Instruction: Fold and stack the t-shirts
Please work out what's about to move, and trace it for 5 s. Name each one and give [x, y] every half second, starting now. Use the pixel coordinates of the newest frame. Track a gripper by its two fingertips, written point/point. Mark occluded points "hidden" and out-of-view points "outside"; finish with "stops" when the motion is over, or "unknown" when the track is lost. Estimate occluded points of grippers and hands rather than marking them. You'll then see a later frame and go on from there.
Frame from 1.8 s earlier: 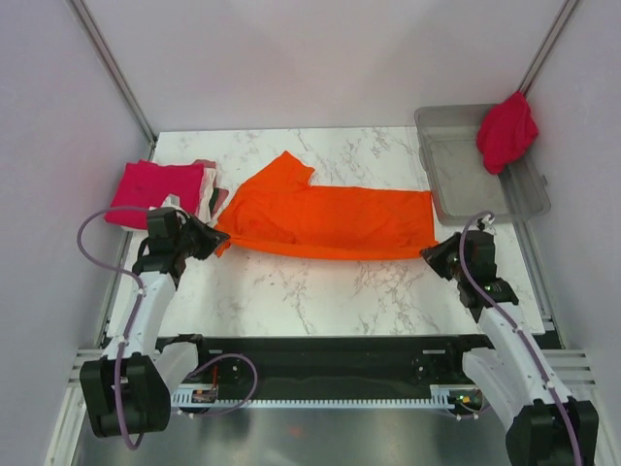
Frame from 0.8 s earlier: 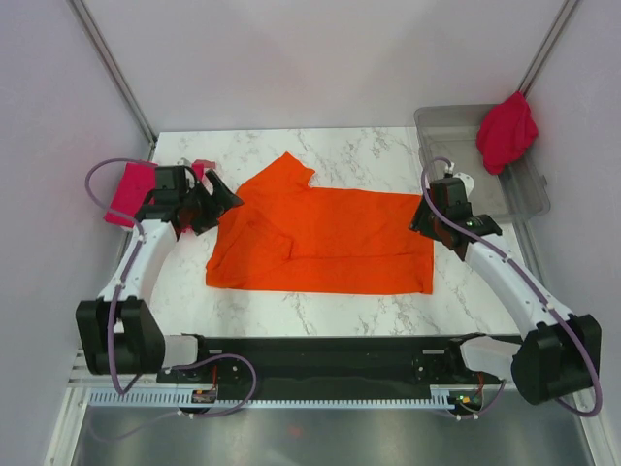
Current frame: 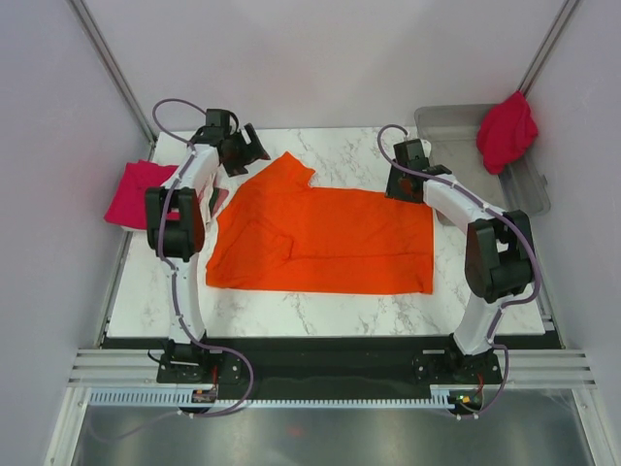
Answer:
robot's left gripper: [249, 171]/[270, 159] [250, 182]/[268, 173] [246, 186]/[246, 186] [223, 191]/[234, 184] [226, 179]/[247, 165] [226, 178]/[245, 163] [253, 160]/[273, 153] [243, 172]/[262, 166] [257, 170]/[257, 170] stops
robot's right gripper: [393, 195]/[408, 197] [387, 192]/[403, 195] [389, 193]/[405, 197] [388, 187]/[404, 190] [397, 183]/[414, 187] [404, 185]/[407, 185] [403, 185]/[403, 185] [402, 185]/[402, 185] [400, 186]/[400, 186] [402, 184]/[402, 184] [405, 189]/[405, 189]

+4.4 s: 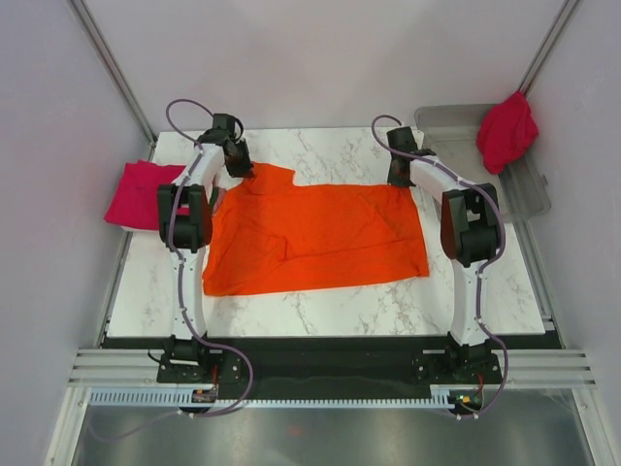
orange t-shirt: [309, 234] [310, 236] [310, 239] [310, 245] [312, 252] [312, 255] stops
robot's left gripper: [254, 175]/[254, 175] [254, 167]/[254, 167] [244, 172]/[244, 172] [233, 194]/[233, 194] [232, 217]/[232, 217] [230, 236]/[230, 236] [237, 259]/[238, 258] [227, 259]/[253, 251] [228, 249]/[249, 236] [224, 257]/[242, 243] [221, 258]/[239, 244]
robot's right gripper: [401, 185]/[401, 185] [405, 186]/[405, 186] [407, 196]/[407, 196] [413, 203]/[413, 203] [416, 223]/[416, 223] [419, 230]/[419, 230] [414, 231]/[428, 236] [356, 225]/[371, 226] [287, 236]/[299, 236] [274, 253]/[283, 253] [299, 285]/[306, 285]

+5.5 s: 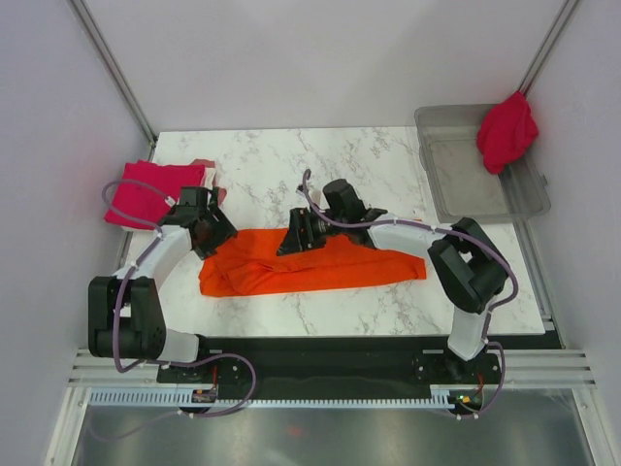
robot's left gripper: [216, 251]/[234, 236] [222, 256]/[240, 241] [223, 257]/[241, 242] [221, 256]/[239, 242] [219, 249]/[238, 235] [222, 252]/[242, 238] [231, 264]/[251, 252] [230, 264]/[250, 252] [228, 263]/[248, 250] [228, 256]/[250, 242] [234, 275]/[255, 263]
robot's right gripper: [278, 254]/[291, 252] [250, 260]/[263, 258] [247, 278]/[258, 275] [280, 302]/[291, 296] [284, 287]/[292, 286] [279, 288]/[288, 288] [284, 286]/[284, 286] [298, 283]/[308, 283] [314, 275]/[328, 273] [365, 245]/[379, 245] [406, 242]/[412, 243]

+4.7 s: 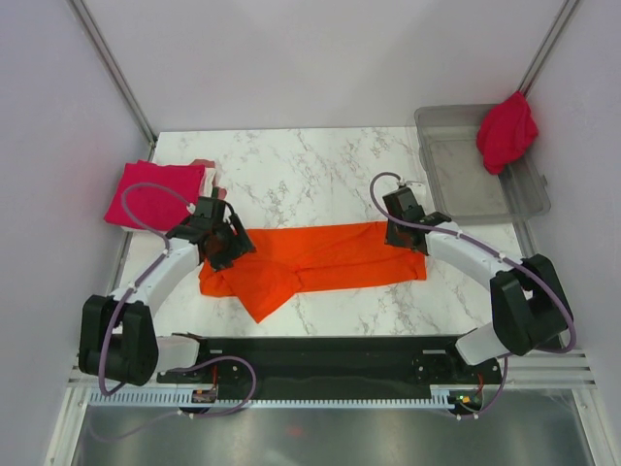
orange t-shirt: [306, 263] [307, 264] [306, 265] [306, 265] [306, 264] [307, 262] [305, 264] [307, 277] [308, 281] [308, 280] [313, 268]
robot's left gripper: [233, 263]/[254, 250] [232, 275]/[253, 262] [229, 273]/[249, 260] [228, 267]/[251, 253] [226, 290]/[248, 274] [233, 276]/[253, 261] [255, 249]/[275, 237] [271, 216]/[292, 208] [258, 193]/[281, 184] [248, 211]/[272, 202] [248, 227]/[272, 218]
robot's right gripper: [392, 238]/[403, 239] [417, 257]/[419, 257] [430, 248]/[437, 251] [363, 230]/[375, 230] [366, 243]/[379, 242] [378, 267]/[390, 266] [334, 311]/[347, 307] [309, 277]/[329, 274] [322, 221]/[337, 223] [311, 214]/[321, 216] [322, 192]/[322, 192]

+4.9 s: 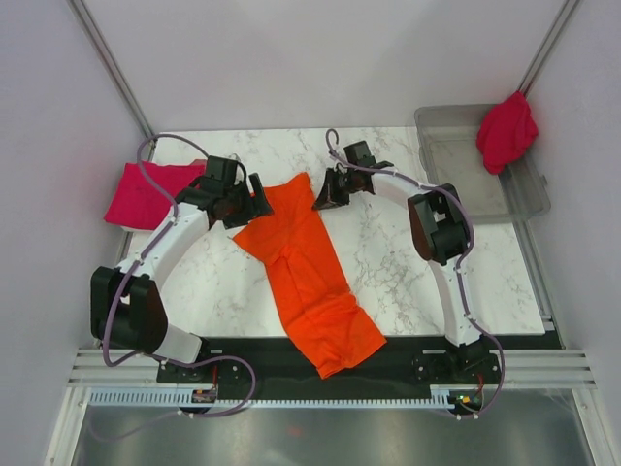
orange t-shirt: [308, 279] [329, 237] [334, 228] [334, 228] [334, 228] [334, 228] [334, 228] [334, 228] [334, 228] [332, 225] [330, 218]
robot's left gripper: [248, 221]/[272, 212] [250, 235]/[276, 226] [275, 251]/[295, 245] [300, 295]/[316, 291] [311, 324]/[325, 322] [320, 339]/[328, 337] [306, 323]/[320, 319] [307, 311]/[316, 308] [313, 312]/[313, 312] [313, 321]/[313, 321] [304, 287]/[304, 287]
robot's right gripper: [316, 208]/[316, 208] [350, 161]/[361, 172] [353, 182]/[367, 190] [360, 225]/[376, 230] [369, 293]/[388, 295] [375, 314]/[391, 317] [382, 320]/[382, 320] [380, 319]/[380, 319] [379, 319]/[379, 319] [382, 313]/[382, 313] [375, 278]/[375, 278]

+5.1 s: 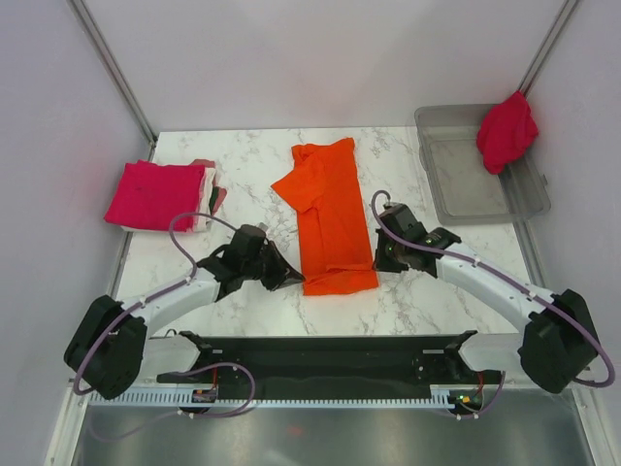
orange t-shirt: [330, 216] [329, 206] [328, 199] [327, 197] [326, 196] [326, 196] [325, 197] [327, 209] [328, 221] [329, 231] [325, 228]
robot's left gripper: [303, 278]/[303, 278] [303, 237]/[303, 237] [300, 212]/[300, 212] [284, 200]/[301, 183] [287, 243]/[305, 232] [296, 256]/[309, 248] [301, 259]/[307, 256] [301, 261]/[301, 261] [300, 284]/[300, 284] [297, 242]/[297, 242] [294, 200]/[294, 200]
robot's right gripper: [374, 267]/[374, 267] [368, 222]/[368, 222] [362, 193]/[362, 193] [357, 191]/[376, 198] [367, 241]/[377, 244] [370, 249]/[370, 249] [365, 251]/[365, 251] [365, 254]/[365, 254] [371, 271]/[371, 271] [371, 227]/[371, 227] [365, 189]/[365, 189]

